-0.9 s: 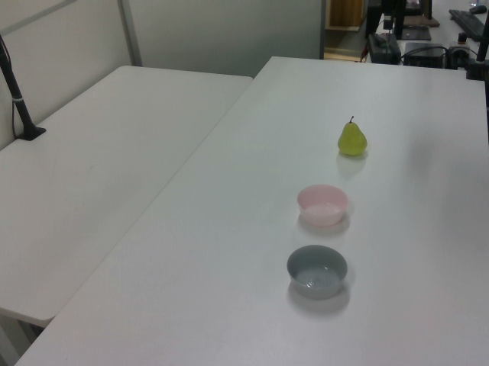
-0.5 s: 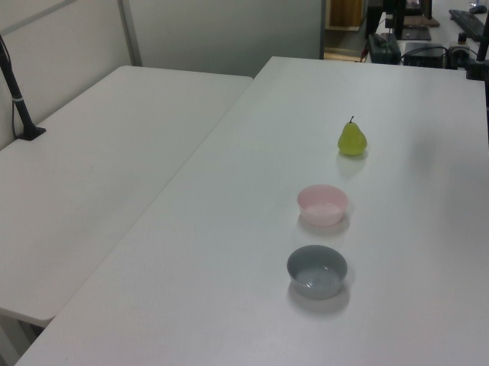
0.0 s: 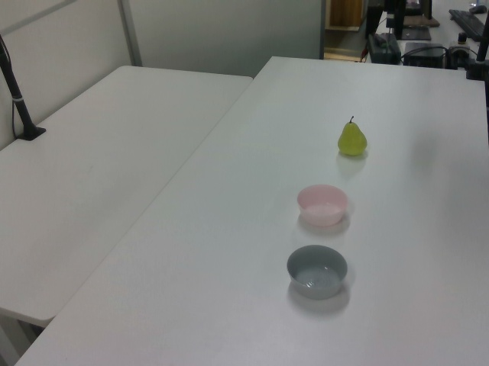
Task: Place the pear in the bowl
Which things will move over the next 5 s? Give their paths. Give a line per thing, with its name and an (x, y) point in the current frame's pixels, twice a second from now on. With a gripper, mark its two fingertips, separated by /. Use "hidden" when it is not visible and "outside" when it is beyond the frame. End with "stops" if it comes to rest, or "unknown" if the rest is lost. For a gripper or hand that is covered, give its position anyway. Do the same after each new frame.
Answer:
green pear: (352, 140) (352, 140) (352, 140) (352, 140) (352, 140) (352, 140) (352, 140) (352, 140) (352, 140) (352, 140) (353, 130)
gripper: (401, 16)/(392, 27) (401, 15)/(392, 27) (399, 16)/(392, 27) (398, 22)/(393, 33) (394, 21)/(391, 32) (369, 46)/(366, 59) (356, 90)/(353, 105) (352, 114)/(350, 131) (356, 129)/(355, 147) (357, 138)/(357, 152) (358, 126)/(358, 140)

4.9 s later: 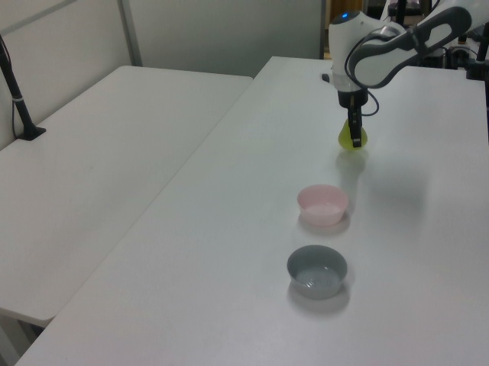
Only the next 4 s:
green pear: (353, 136) (352, 109) (338, 118) (327, 150) (325, 179) (322, 195) (320, 198) stops
gripper: (357, 134)/(358, 148) (361, 96)/(361, 110) (341, 111)/(342, 126) (330, 149)/(334, 166) (329, 176)/(334, 194) (327, 195)/(332, 214) (322, 184)/(327, 208) (323, 151)/(324, 174) (354, 83)/(347, 100)

